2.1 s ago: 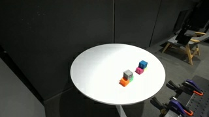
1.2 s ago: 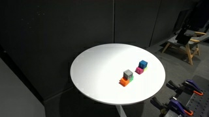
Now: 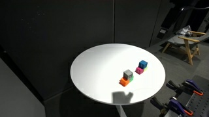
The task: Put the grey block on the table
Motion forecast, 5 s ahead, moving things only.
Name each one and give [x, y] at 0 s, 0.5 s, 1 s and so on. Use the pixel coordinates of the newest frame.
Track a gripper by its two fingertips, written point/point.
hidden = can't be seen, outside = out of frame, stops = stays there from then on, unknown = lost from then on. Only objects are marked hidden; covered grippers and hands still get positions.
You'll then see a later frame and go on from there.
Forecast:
gripper: [165, 34]/[160, 39] [156, 32]/[150, 36] [150, 36]/[143, 41] [143, 43]/[136, 48] [140, 49]/[134, 54] [140, 54]/[133, 59] [139, 58]/[131, 63] [138, 59]/[129, 63] [138, 59]/[129, 63] [138, 60]/[129, 65] [138, 63]/[129, 68]

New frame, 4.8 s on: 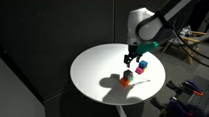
grey block: [128, 75] [128, 75] [128, 75] [128, 75] [128, 75] [128, 75] [128, 75] [128, 75] [128, 75] [129, 71] [132, 68]
gripper: [138, 62]/[129, 67] [138, 64]/[129, 69] [135, 65]/[126, 70] [133, 67]/[125, 71] [134, 68]/[125, 73] [133, 69]/[125, 74] [132, 69]/[124, 74] [132, 71]/[124, 75] [130, 73]/[126, 76] [131, 70]/[128, 73] [134, 67]/[130, 70]

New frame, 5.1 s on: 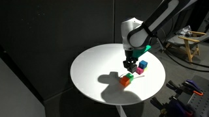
grey block: [132, 68] [138, 70] [142, 72] [144, 75] [146, 75] [146, 76] [145, 77] [145, 79] [145, 80] stops
gripper: [134, 67]/[130, 70] [140, 69]/[136, 71] [144, 71]/[140, 74] [146, 73]/[142, 76] [148, 74]/[145, 77] [148, 74]/[144, 77] [147, 76]/[144, 79] [147, 77]/[144, 80] [148, 77]/[142, 81] [149, 76]/[143, 82] [149, 74]/[143, 79]

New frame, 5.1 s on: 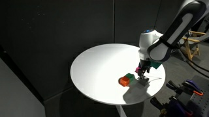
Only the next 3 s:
gripper: [148, 73]/[142, 78] [145, 69]/[139, 75] [146, 65]/[140, 71] [150, 62]/[142, 67] [153, 58]/[145, 64] [155, 55]/[146, 60] [156, 54]/[147, 58]

